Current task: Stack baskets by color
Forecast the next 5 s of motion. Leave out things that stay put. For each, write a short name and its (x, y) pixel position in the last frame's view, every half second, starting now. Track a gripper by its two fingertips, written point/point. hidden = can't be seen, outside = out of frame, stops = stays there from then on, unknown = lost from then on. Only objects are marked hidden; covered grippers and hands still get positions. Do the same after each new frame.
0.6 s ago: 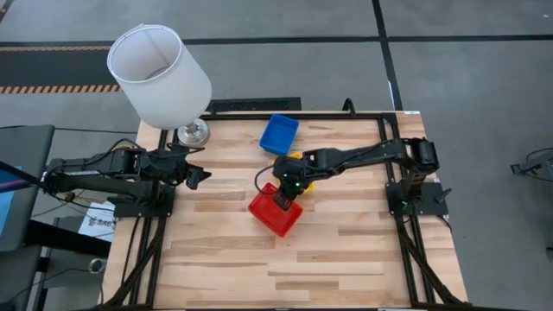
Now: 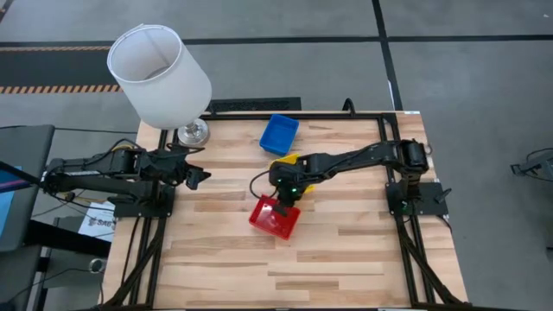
robot's left gripper: (203, 170)/(210, 174) (201, 161)/(207, 166) (180, 137)/(179, 150) (183, 157)/(178, 169) (202, 171)/(199, 182) (217, 179)/(215, 189) stops
robot's right gripper: (282, 206)/(284, 203) (274, 190)/(277, 185) (322, 160)/(322, 151) (347, 174)/(345, 167) (356, 178)/(354, 171) (346, 187)/(345, 180) stops

